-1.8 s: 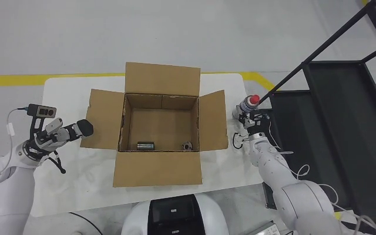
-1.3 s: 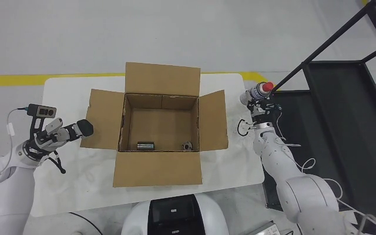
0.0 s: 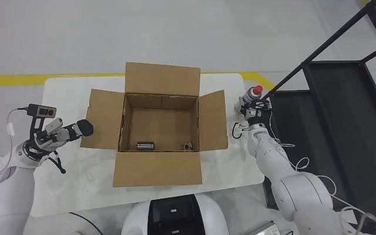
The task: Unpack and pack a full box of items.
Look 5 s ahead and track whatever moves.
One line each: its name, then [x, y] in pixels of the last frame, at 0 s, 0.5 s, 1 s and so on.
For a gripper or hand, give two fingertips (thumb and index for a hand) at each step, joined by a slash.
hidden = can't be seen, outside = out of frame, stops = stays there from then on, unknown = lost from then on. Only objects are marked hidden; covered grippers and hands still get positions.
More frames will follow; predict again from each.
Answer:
hand on the right: [240, 98]/[249, 93] [238, 100]/[250, 95] [236, 102]/[250, 96] [240, 105]/[260, 100] [246, 108]/[270, 101] [245, 111]/[268, 103] [226, 119]/[245, 102] [206, 127]/[221, 101] [194, 128]/[207, 101] [187, 126]/[200, 103] [183, 125]/[196, 104]
robot's right gripper: [240, 97]/[254, 97] [239, 100]/[253, 100] [234, 103]/[260, 102] [238, 104]/[265, 101] [244, 107]/[271, 99] [247, 110]/[273, 100] [247, 105]/[273, 93] [216, 129]/[236, 94] [183, 128]/[199, 98] stops

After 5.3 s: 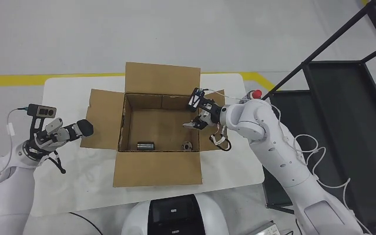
shiny metal cylinder: [146, 146] [146, 146] [146, 146] [146, 146] [146, 146] [146, 146] [143, 138] [143, 139] [142, 139] [141, 132] [145, 124]
hand on the right: [183, 125]/[196, 104] [160, 135]/[170, 106] [156, 138]/[163, 110] [151, 141]/[155, 113] [146, 145]/[147, 117] [143, 146]/[141, 125] [140, 142]/[143, 119] [140, 143]/[141, 123] [141, 144]/[140, 126] [141, 139]/[139, 124] [143, 131]/[142, 117]
robot's right gripper: [183, 128]/[199, 98] [161, 139]/[173, 107] [157, 142]/[167, 111] [157, 142]/[167, 112] [149, 148]/[149, 116] [145, 154]/[144, 123] [143, 142]/[148, 113] [143, 146]/[144, 115] [142, 147]/[143, 124] [141, 139]/[141, 129] [145, 128]/[145, 118]

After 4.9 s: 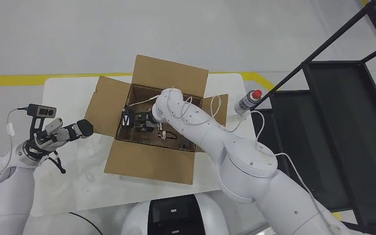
shiny metal cylinder: [144, 125] [150, 123] [153, 125] [150, 136] [149, 134] [147, 132] [151, 128] [159, 130] [167, 130] stops
hand on the right: [142, 130]/[141, 117] [146, 131]/[146, 116] [148, 136]/[148, 117] [150, 142]/[148, 125] [149, 141]/[147, 126] [147, 138]/[145, 125] [150, 133]/[149, 121] [157, 135]/[155, 123] [163, 135]/[162, 123] [165, 133]/[164, 120] [162, 134]/[162, 121]
robot's right gripper: [143, 130]/[143, 120] [154, 128]/[155, 117] [149, 139]/[152, 109] [150, 147]/[155, 119] [150, 145]/[153, 123] [148, 139]/[149, 128] [153, 132]/[154, 121] [155, 133]/[155, 121] [165, 133]/[166, 121] [165, 132]/[167, 120] [157, 142]/[158, 118]

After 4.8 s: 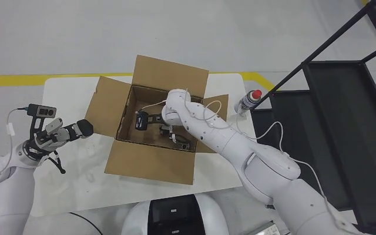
shiny metal cylinder: [167, 126] [166, 129] [165, 131] [166, 133] [170, 134] [179, 134] [191, 132] [232, 130] [261, 131] [250, 136] [240, 140]
hand on the right: [162, 133]/[163, 120] [161, 136]/[162, 123] [161, 139]/[161, 125] [163, 141]/[162, 126] [168, 143]/[166, 127] [177, 143]/[177, 126] [189, 141]/[192, 124] [229, 138]/[238, 120] [258, 137]/[269, 122] [247, 141]/[254, 128] [235, 144]/[240, 133]
robot's right gripper: [162, 134]/[163, 121] [160, 146]/[162, 116] [160, 142]/[162, 121] [153, 138]/[153, 124] [167, 145]/[169, 127] [177, 145]/[181, 127] [178, 144]/[183, 125] [233, 135]/[242, 117] [256, 141]/[266, 130] [238, 144]/[248, 135] [231, 143]/[240, 136]

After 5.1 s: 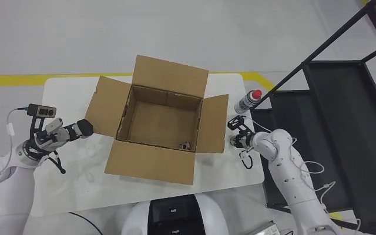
hand on the right: [233, 145]/[237, 135] [218, 141]/[227, 124] [202, 137]/[217, 114] [189, 133]/[208, 105] [178, 136]/[193, 110] [172, 139]/[181, 117] [175, 142]/[182, 124] [177, 145]/[183, 128] [180, 146]/[188, 135] [180, 149]/[189, 140] [180, 149]/[188, 142]
robot's right gripper: [230, 143]/[240, 136] [226, 145]/[247, 128] [225, 141]/[250, 113] [186, 135]/[207, 104] [185, 136]/[206, 106] [166, 142]/[181, 112] [177, 151]/[187, 121] [177, 151]/[187, 121] [182, 152]/[190, 122] [180, 157]/[188, 129] [180, 147]/[188, 118]

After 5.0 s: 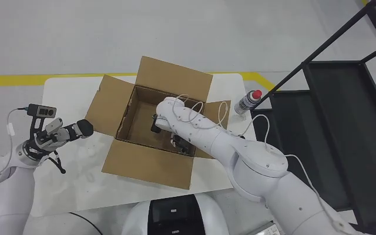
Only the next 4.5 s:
hand on the right: [180, 149]/[188, 142] [179, 150]/[187, 144] [183, 150]/[190, 146] [183, 148]/[190, 144] [182, 146]/[190, 142] [182, 145]/[190, 140] [184, 146]/[192, 141] [187, 147]/[194, 142] [180, 143]/[187, 138] [174, 140]/[180, 134]
robot's right gripper: [180, 147]/[188, 118] [180, 152]/[187, 123] [184, 153]/[191, 125] [178, 139]/[187, 111] [165, 140]/[177, 112] [172, 149]/[184, 123] [181, 153]/[193, 128] [186, 143]/[187, 141] [182, 133]/[182, 133] [172, 130]/[172, 129]

